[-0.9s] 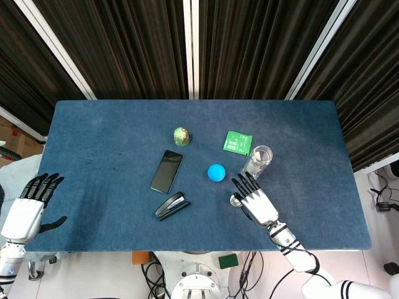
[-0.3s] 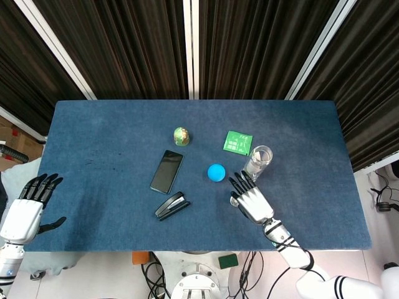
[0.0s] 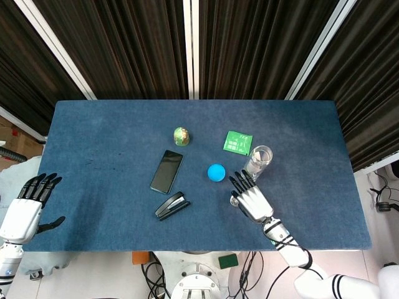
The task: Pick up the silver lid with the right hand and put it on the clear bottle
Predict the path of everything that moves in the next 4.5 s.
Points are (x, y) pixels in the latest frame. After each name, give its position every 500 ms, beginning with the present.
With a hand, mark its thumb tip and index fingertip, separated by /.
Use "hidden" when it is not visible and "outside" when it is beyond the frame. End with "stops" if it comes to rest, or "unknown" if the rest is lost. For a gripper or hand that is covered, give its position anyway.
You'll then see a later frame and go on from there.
silver lid: (236, 200) (237, 201) (229, 206) (223, 192) (254, 148) (265, 146) (266, 149) (264, 152) stops
right robot hand: (233, 192)/(229, 177) (233, 193)/(229, 177) (226, 198)/(220, 181) (223, 186)/(215, 163) (256, 138)/(253, 115) (266, 132)/(264, 113) (265, 136)/(264, 118) (263, 138)/(261, 120) (264, 151)/(255, 121) (265, 159)/(251, 122)

